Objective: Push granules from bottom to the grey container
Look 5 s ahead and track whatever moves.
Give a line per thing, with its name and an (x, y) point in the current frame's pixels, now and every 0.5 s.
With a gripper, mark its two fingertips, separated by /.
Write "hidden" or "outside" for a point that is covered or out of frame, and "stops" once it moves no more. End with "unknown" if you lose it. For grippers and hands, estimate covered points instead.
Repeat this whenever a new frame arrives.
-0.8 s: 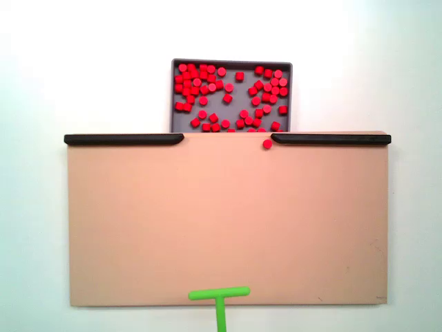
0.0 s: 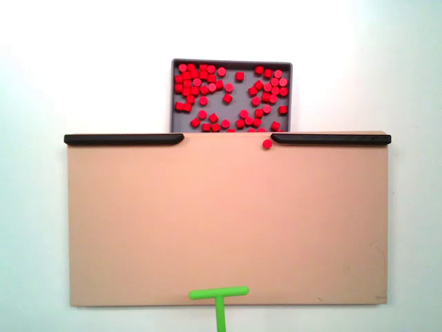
green T-shaped pusher: (220, 320) (220, 320) (221, 320) (222, 320) (226, 305) (231, 281) (239, 251) (245, 228) (251, 207) (251, 200) (248, 194)
robot gripper: outside outside outside outside outside (220, 315)/(248, 315) (227, 290)/(255, 289) (234, 265)/(260, 265) (239, 242)/(264, 243) (240, 233)/(264, 234) (236, 227)/(261, 227)

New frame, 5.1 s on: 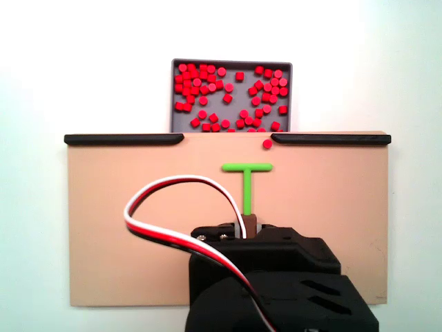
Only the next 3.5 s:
red cylindrical granule: (267, 144) (267, 144) (269, 134) (272, 122) (274, 112) stops
green T-shaped pusher: (247, 193) (247, 181) (245, 170) (241, 159) (238, 155) (231, 181) (227, 230) (227, 312)
robot gripper: (235, 225)/(260, 226) (235, 215)/(260, 215) (233, 203)/(258, 203) (229, 191)/(254, 191) (225, 188)/(251, 189) (216, 222)/(246, 222) (211, 242)/(244, 243) outside

